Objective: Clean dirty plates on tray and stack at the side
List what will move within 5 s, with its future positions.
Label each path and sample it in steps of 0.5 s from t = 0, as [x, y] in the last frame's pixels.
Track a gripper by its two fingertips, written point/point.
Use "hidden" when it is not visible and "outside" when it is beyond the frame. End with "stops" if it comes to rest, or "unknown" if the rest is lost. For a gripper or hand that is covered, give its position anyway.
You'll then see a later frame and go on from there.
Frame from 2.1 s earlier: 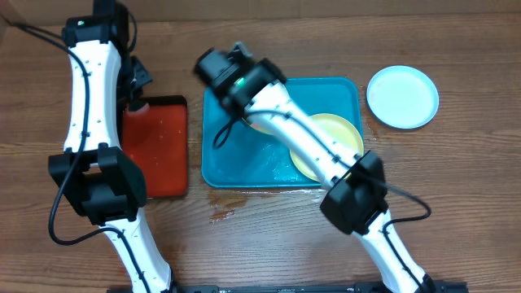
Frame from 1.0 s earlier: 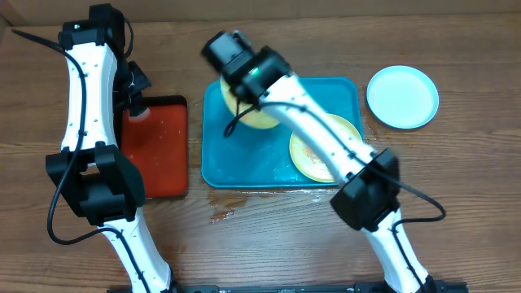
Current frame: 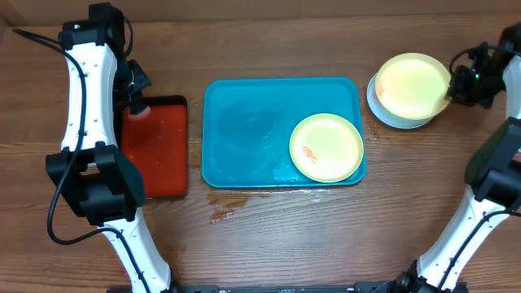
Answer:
yellow plate: [414, 86] [407, 93] [403, 97] stops
yellow plate: [326, 147] [326, 147] [326, 147] [326, 147] [322, 148] [303, 147] [278, 141] [270, 132] [271, 129] stops
pink and green sponge: [138, 109] [139, 108] [141, 106] [142, 105] [143, 105] [159, 102] [205, 105] [251, 122] [268, 131] [261, 131] [259, 126]
robot's left gripper: [133, 104]/[133, 104] [134, 103]/[134, 103] [135, 100]/[136, 100] [137, 100]/[137, 100] [137, 100]/[137, 100] [151, 97]/[151, 96] [211, 102]/[212, 102] [252, 118]/[253, 118] [269, 126]/[269, 126] [259, 128]/[259, 128] [256, 106]/[256, 106]
robot's right gripper: [447, 99]/[447, 99] [410, 100]/[416, 103] [349, 99]/[364, 95] [342, 137]/[358, 127] [343, 138]/[355, 131] [335, 137]/[338, 136] [303, 124]/[305, 124] [306, 131]/[310, 131] stops

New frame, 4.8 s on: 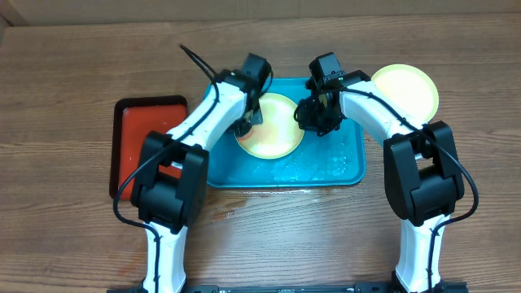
yellow plate: [269, 125] [269, 125] [269, 125] [269, 125] [269, 125] [269, 125] [270, 118] [271, 99] [272, 80] [290, 81] [322, 86]
pink and green sponge: [245, 129] [279, 123] [271, 127] [239, 116] [172, 118] [157, 139] [156, 154] stops
robot's left gripper: [238, 122]/[238, 122] [281, 114]/[281, 114] [264, 121]/[264, 121] [228, 112]/[228, 112] [169, 110]/[169, 110] [146, 144]/[146, 143] [143, 139]/[154, 131] [112, 110]/[143, 85] stops
robot's right gripper: [306, 128]/[308, 128] [306, 128]/[309, 128] [306, 128]/[309, 128] [306, 129]/[309, 129] [306, 128]/[309, 129] [305, 126]/[309, 127] [308, 127]/[308, 127] [311, 94]/[311, 94] [289, 67]/[289, 67] [286, 83]/[286, 82] [393, 72]/[393, 72]

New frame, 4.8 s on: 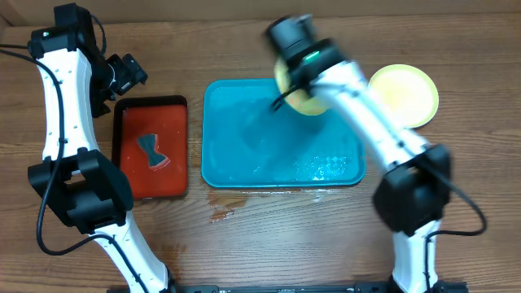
yellow plate: [303, 85] [351, 88] [399, 92] [409, 93] [408, 93] [403, 96] stops
robot's right gripper: [341, 63]/[341, 63] [445, 90]/[446, 90] [432, 91]/[452, 104] [407, 93]/[433, 112] [424, 109]/[463, 111] [403, 158]/[442, 155] [410, 136]/[450, 149] [370, 148]/[411, 148] [380, 160]/[419, 157] [386, 159]/[424, 158] [389, 158]/[427, 160]

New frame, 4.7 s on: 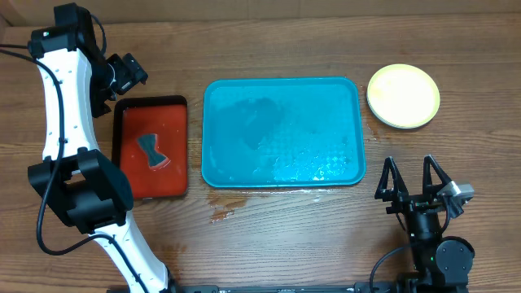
robot's left gripper: [112, 109]/[144, 83] [112, 109]/[144, 83] [112, 109]/[144, 83] [112, 109]/[144, 83] [112, 109]/[144, 83] [112, 109]/[144, 83] [112, 109]/[144, 83] [112, 109]/[144, 83] [112, 109]/[144, 83] [116, 96]/[154, 78] [152, 97]/[197, 107]
robot's right gripper: [389, 157]/[427, 157] [386, 162]/[423, 166] [385, 162]/[424, 165] [385, 162]/[424, 165] [385, 162]/[424, 165] [384, 164]/[426, 164] [380, 166]/[426, 161] stops

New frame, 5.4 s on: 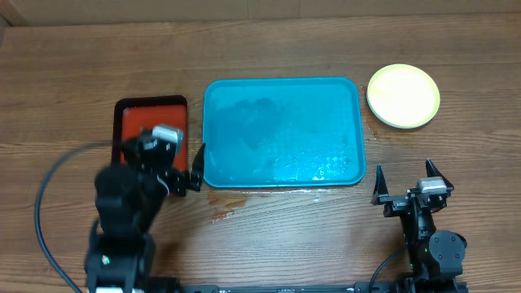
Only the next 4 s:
robot's left gripper: [156, 131]/[202, 144] [151, 161]/[195, 164] [149, 173]/[191, 172] stops

